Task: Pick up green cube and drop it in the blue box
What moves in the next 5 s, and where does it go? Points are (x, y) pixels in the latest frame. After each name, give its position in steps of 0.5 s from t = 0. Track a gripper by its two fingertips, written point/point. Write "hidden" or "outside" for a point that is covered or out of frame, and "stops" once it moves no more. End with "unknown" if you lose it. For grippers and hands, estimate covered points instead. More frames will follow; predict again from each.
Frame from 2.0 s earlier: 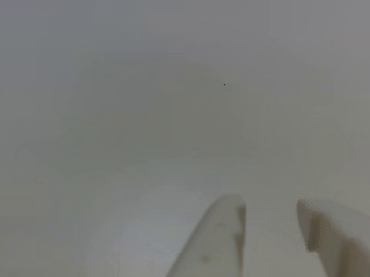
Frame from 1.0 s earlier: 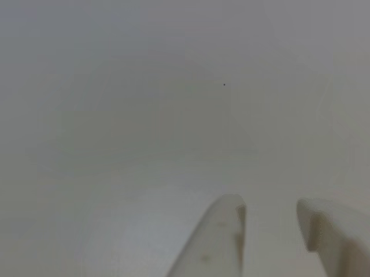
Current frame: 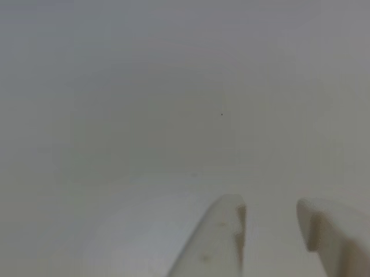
green cube: hidden hidden hidden hidden hidden hidden hidden hidden hidden (102, 228) (177, 196)

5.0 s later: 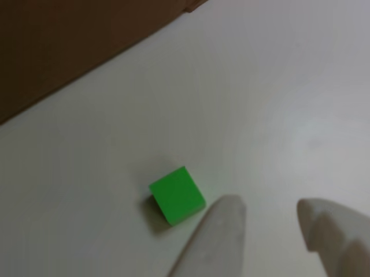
green cube: (177, 196) (243, 189) (265, 165) (276, 135) (288, 107) (301, 83) (300, 155) (308, 177) (328, 157) (336, 158) (340, 196)
white two-finger gripper: (236, 199)/(303, 202) (236, 199)/(303, 202) (236, 199)/(306, 201) (236, 199)/(311, 200) (236, 199)/(324, 199) (236, 199)/(369, 196) stops

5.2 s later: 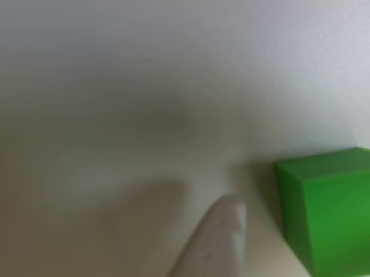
green cube: (341, 211) (345, 214) (350, 214) (352, 221) (354, 234) (354, 237) (354, 237) (354, 237) (354, 237) (337, 238) (304, 239)
white two-finger gripper: (236, 199)/(369, 196) (236, 199)/(369, 196) (236, 199)/(369, 196) (236, 199)/(369, 196) (236, 199)/(369, 196) (236, 199)/(369, 196) (236, 199)/(369, 196) (236, 199)/(369, 196) (236, 199)/(369, 196) (235, 199)/(363, 197) (235, 199)/(348, 197)

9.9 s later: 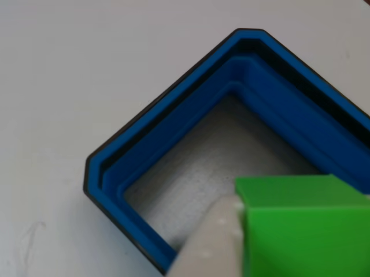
green cube: (304, 239) (304, 239) (304, 239) (304, 239) (266, 226) (189, 201) (186, 213) (236, 144) hidden hidden hidden
white two-finger gripper: (235, 199)/(348, 197) (235, 199)/(348, 197) (235, 199)/(348, 197) (235, 199)/(348, 197) (235, 199)/(354, 197) (236, 199)/(366, 197) stops

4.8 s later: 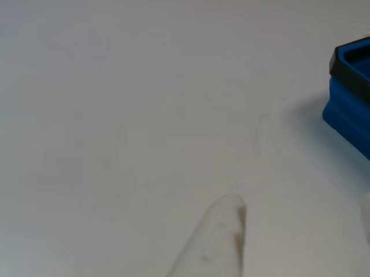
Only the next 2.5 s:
white two-finger gripper: (236, 199)/(366, 197) (236, 199)/(366, 197) (236, 199)/(366, 197) (236, 199)/(366, 197) (236, 199)/(336, 199) (236, 199)/(305, 201)

